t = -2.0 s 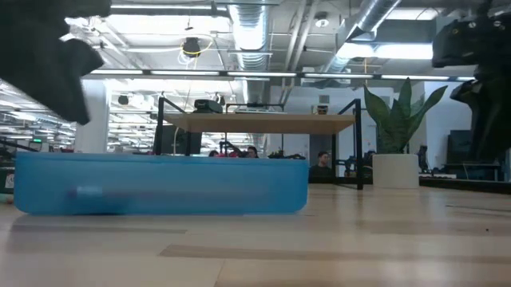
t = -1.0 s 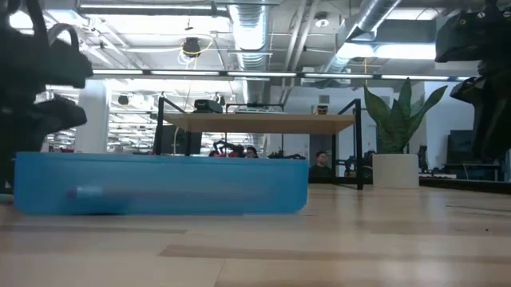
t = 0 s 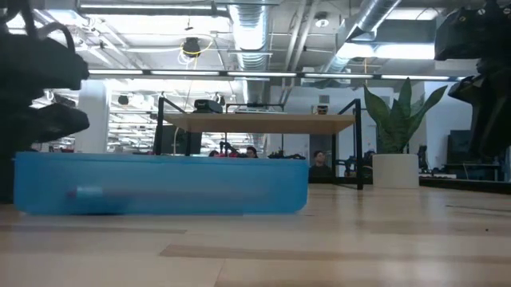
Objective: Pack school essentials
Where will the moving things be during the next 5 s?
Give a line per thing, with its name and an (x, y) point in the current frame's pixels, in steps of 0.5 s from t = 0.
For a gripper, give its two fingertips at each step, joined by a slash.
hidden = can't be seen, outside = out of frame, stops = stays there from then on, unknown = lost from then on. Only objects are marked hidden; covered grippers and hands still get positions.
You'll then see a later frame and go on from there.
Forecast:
robot's left gripper: (13, 201)/(13, 201) (59, 134)/(58, 134) (213, 89)/(213, 89) (269, 157)/(269, 157) (265, 147)/(264, 146) (306, 64)/(308, 57) (318, 0)/outside (241, 2)/outside outside stops
robot's right gripper: (486, 154)/(474, 155) (485, 154)/(473, 155) (462, 152)/(452, 153) (476, 152)/(463, 153) (492, 122)/(478, 126) outside outside outside outside outside outside

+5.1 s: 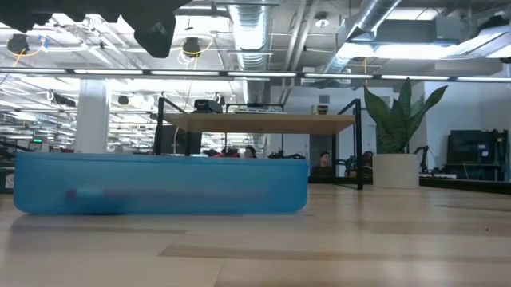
red and black scissors: (497, 209) (485, 197) (462, 163) (365, 93) (245, 71) (197, 133) (192, 186) (192, 188) stops
robot's left gripper: outside outside outside outside outside outside outside (132, 92)/(133, 86) (110, 142)/(113, 143) (113, 144)/(116, 149) (115, 163)/(115, 174)
robot's right gripper: outside outside outside (393, 102)/(392, 102) (283, 83)/(282, 83) (239, 145)/(238, 143) (259, 132)/(257, 131) (310, 95)/(308, 101) stops

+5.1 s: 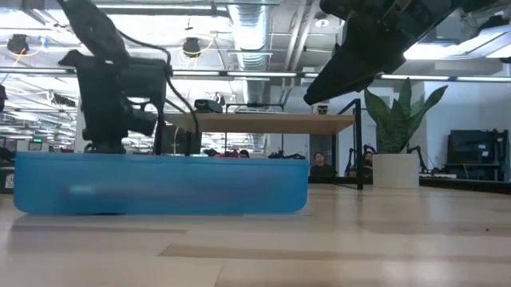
robot's left gripper: (113, 168)/(112, 179) (116, 170)/(114, 182) (123, 175)/(120, 186) (123, 179)/(122, 184) (112, 182)/(112, 182) (124, 161)/(124, 161) (123, 152)/(122, 153) (117, 174)/(112, 185) (112, 186)/(110, 190) (114, 183)/(114, 183) (129, 138)/(129, 138)
robot's right gripper: (309, 93)/(306, 99) (309, 93)/(306, 99) (313, 91)/(309, 98) (313, 91)/(309, 98) (313, 91)/(309, 98) (313, 91)/(309, 98) (316, 91)/(312, 98) stops

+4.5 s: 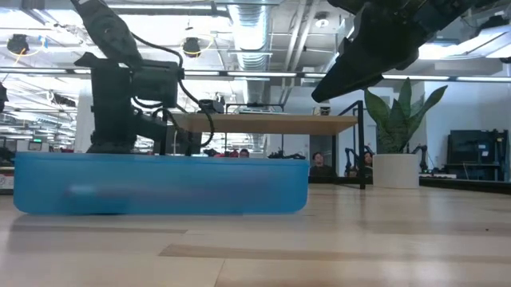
green sticky note pack: hidden hidden hidden hidden hidden hidden (143, 134) (168, 135) (168, 154) (158, 167) (157, 169)
robot's left gripper: (114, 183)/(114, 183) (129, 138)/(129, 138) (129, 127)/(130, 127) (106, 162)/(111, 169) (100, 185)/(103, 193) (103, 187)/(103, 187) (144, 133)/(144, 133) (170, 131)/(170, 131) (181, 153)/(181, 154) (148, 138)/(141, 140) (83, 125)/(84, 125)

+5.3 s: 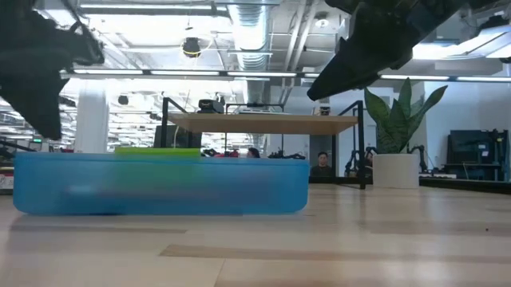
translucent blue pencil box: (161, 185) (161, 185) (161, 185) (231, 186) (235, 185) stops
red and black scissors: (192, 191) (192, 191) (192, 191) (250, 193) (252, 192) stops
green sticky note pack: (157, 169) (157, 169) (157, 169) (211, 172) (214, 172) stops
green and yellow crayon box: (36, 181) (36, 181) (36, 181) (36, 181) (36, 181) (35, 181) (27, 184) (23, 186) (22, 187) (28, 187) (35, 187)
robot's left gripper: (52, 135)/(59, 138) (38, 145)/(46, 152) (75, 167)/(78, 172) (133, 175)/(137, 181) (118, 132)/(121, 139) (78, 156)/(81, 162) (63, 172)/(66, 175) (53, 125)/(52, 125) outside outside (4, 190)/outside
robot's right gripper: (313, 88)/(309, 95) (309, 83)/(306, 91) (309, 84)/(306, 91) (312, 85)/(308, 93) (312, 85)/(308, 93) (311, 83)/(307, 91) (309, 83)/(306, 91) (289, 41)/(287, 54) (281, 13)/(278, 29) (195, 59)/(199, 69) (85, 97)/(101, 104)

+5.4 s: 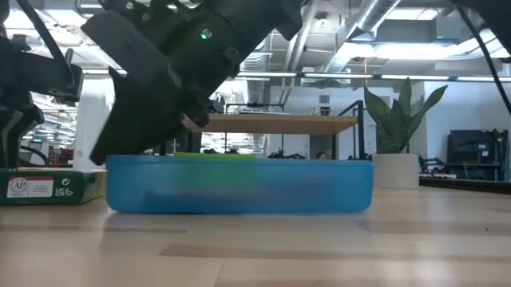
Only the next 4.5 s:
translucent blue pencil box: (239, 186) (272, 185) (299, 185) (299, 185) (299, 185) (304, 185) (309, 185) stops
red and black scissors: (255, 192) (286, 192) (310, 191) (310, 191) (310, 191) (314, 191) (319, 191) stops
green sticky note pack: (216, 172) (245, 173) (269, 173) (269, 173) (269, 173) (272, 173) stops
green and yellow crayon box: (42, 187) (43, 187) (44, 187) (57, 187) (61, 187) (73, 186) (85, 186) (85, 186) (89, 165) (121, 148)
robot's left gripper: (8, 189)/outside (8, 189)/outside (12, 188)/(1, 192) (29, 185)/(16, 188) (31, 184)/(19, 187) (53, 181)/(44, 184) (59, 182)/(51, 185) (64, 198)/(54, 203) (78, 177)/(69, 181) (107, 157)/(100, 159)
robot's right gripper: (96, 159)/(111, 160) (150, 176)/(160, 172) (141, 145)/(152, 144) (129, 133)/(138, 133) (130, 135)/(134, 136) (142, 178)/(144, 178) (146, 189)/(147, 188) (140, 186)/(142, 186) (143, 168)/(145, 168) (167, 160)/(168, 160)

